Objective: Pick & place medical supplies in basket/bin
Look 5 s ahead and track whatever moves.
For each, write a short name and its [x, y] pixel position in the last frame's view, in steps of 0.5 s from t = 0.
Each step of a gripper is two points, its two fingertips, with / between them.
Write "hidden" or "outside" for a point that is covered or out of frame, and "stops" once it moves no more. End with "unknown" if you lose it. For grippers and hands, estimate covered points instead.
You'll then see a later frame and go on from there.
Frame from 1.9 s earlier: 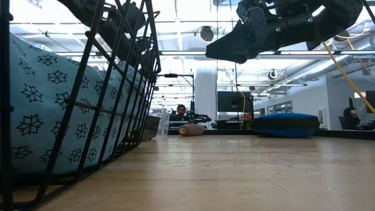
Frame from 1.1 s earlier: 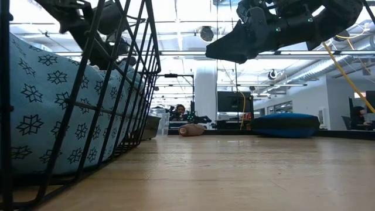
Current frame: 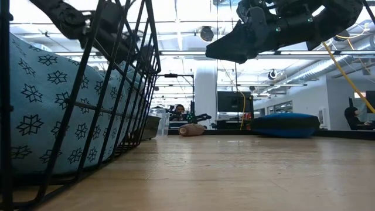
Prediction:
tan bandage roll: [192, 130] [192, 130] [192, 130] [192, 130] [212, 130] [255, 131] [297, 132] [335, 133] [339, 134] [338, 133] [311, 126]
robot's left gripper: [146, 75]/[157, 72] [146, 64]/[155, 58] [151, 60]/[158, 53] [150, 61]/[158, 54] [149, 64]/[156, 58] [149, 65]/[156, 58] stops
robot's right gripper: [206, 51]/[207, 56] [207, 56]/[210, 59] [195, 74]/[201, 76] [188, 113]/[193, 113] [220, 132]/[222, 132] [247, 113]/[245, 115] [291, 127]/[282, 121] [328, 124]/[314, 121] [326, 122]/[312, 121] [357, 131]/[338, 130] [368, 156]/[348, 151]

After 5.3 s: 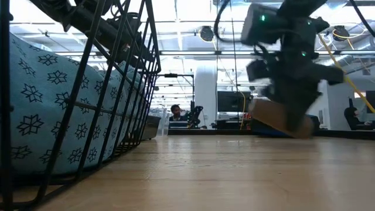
tan bandage roll: [281, 118] [231, 70] [190, 30] [189, 31] [189, 31] [176, 22] [166, 41] [159, 66] [152, 92] [156, 104] [162, 113]
robot's left gripper: [148, 67]/[156, 60] [160, 49]/[165, 38] [183, 22]/[183, 9] [193, 26]/[194, 14] [198, 23]/[199, 13] [189, 12]/[190, 9] [164, 37]/[166, 35] [161, 83]/[165, 82] [158, 92]/[162, 91] [156, 95]/[163, 91] [155, 93]/[167, 87]
robot's right gripper: [296, 138]/[289, 137] [193, 67]/[193, 66] [182, 44]/[184, 44] [180, 43]/[181, 44] [179, 43]/[180, 44] [186, 53]/[188, 55] [211, 54]/[212, 56] [218, 50]/[218, 53] stops

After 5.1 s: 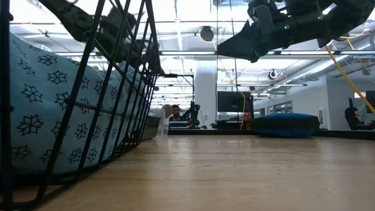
robot's left gripper: [156, 86]/[168, 78] [166, 84]/[177, 72] [172, 105]/[184, 97] [172, 102]/[184, 95] [172, 94]/[183, 87] [129, 43]/[132, 33] [92, 37]/[92, 27] [100, 59]/[98, 47] [104, 64]/[101, 51] [103, 58]/[98, 46] [103, 61]/[100, 51]
robot's right gripper: [218, 49]/[219, 53] [217, 47]/[218, 51] [217, 47]/[218, 51] [218, 49]/[218, 52] [218, 50]/[219, 53] [222, 52]/[222, 55] [249, 27]/[248, 30] [268, 22]/[267, 26] [274, 42]/[273, 45] [281, 43]/[280, 47] [282, 51]/[281, 55]

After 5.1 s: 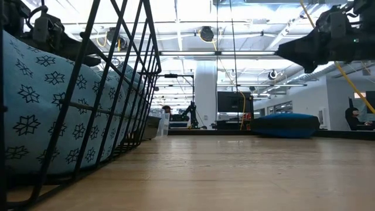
robot's right gripper: [282, 54]/[280, 58] [290, 57]/[285, 61] [292, 71]/[287, 74] stops

